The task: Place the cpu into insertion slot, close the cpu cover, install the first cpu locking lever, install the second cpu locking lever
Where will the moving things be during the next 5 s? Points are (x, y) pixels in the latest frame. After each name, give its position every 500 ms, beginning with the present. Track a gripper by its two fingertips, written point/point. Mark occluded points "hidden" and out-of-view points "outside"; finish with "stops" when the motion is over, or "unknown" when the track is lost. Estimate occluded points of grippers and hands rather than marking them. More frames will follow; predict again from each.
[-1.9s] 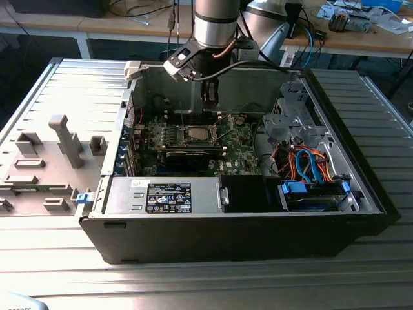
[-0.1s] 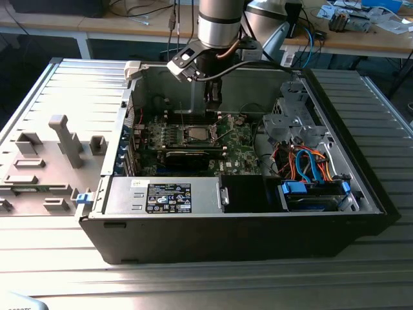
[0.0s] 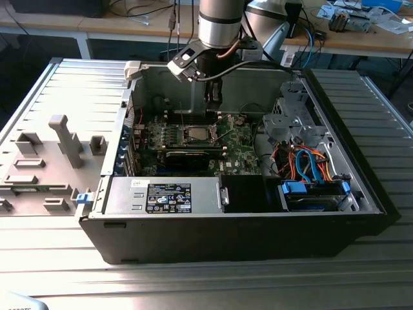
gripper: (209, 117)/(209, 117) (211, 117)/(211, 117) (212, 117)/(212, 117) (214, 117)/(214, 117) (216, 117)/(216, 117) (218, 117)/(218, 117) (219, 117)/(219, 117) (220, 117)/(220, 117) (222, 117)/(222, 117) (226, 117)/(226, 117) (232, 118)/(232, 117)

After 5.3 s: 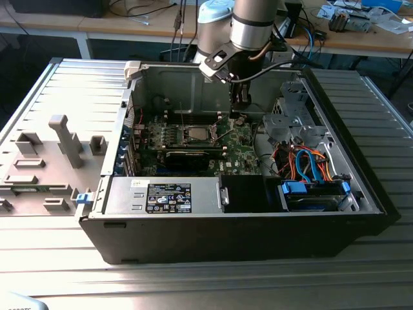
metal CPU socket cover: (223, 127) (223, 127) (223, 127) (223, 127) (223, 127) (223, 127) (223, 127) (223, 127) (219, 126) (216, 125) (213, 124)
gripper: (233, 118)/(233, 117) (235, 118)/(235, 117) (237, 117)/(237, 117) (239, 118)/(239, 118) (241, 120)/(241, 120) (240, 122)/(240, 122) (240, 124)/(240, 124) (236, 125)/(236, 125) (230, 125)/(230, 125) (224, 125)/(223, 124) (220, 125)/(220, 124)

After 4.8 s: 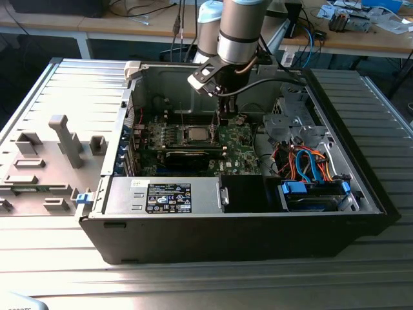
metal CPU socket cover: (215, 124) (210, 124) (205, 127) (199, 132) stops
gripper: (222, 125)/(222, 124) (219, 124)/(219, 124) (214, 125)/(214, 125) (208, 126)/(208, 126) (205, 128)/(205, 128) (197, 130)/(197, 130) (193, 132)/(193, 132) (192, 133)/(192, 133) (192, 134)/(192, 134) (192, 135)/(192, 135) (198, 135)/(198, 134)

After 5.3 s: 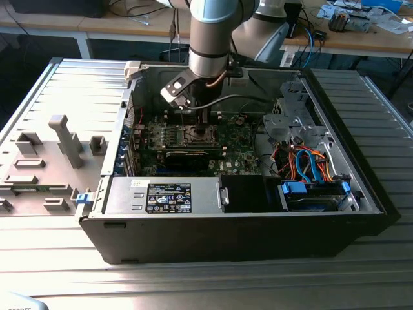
gripper: (200, 133)/(200, 133) (201, 127)/(201, 127) stops

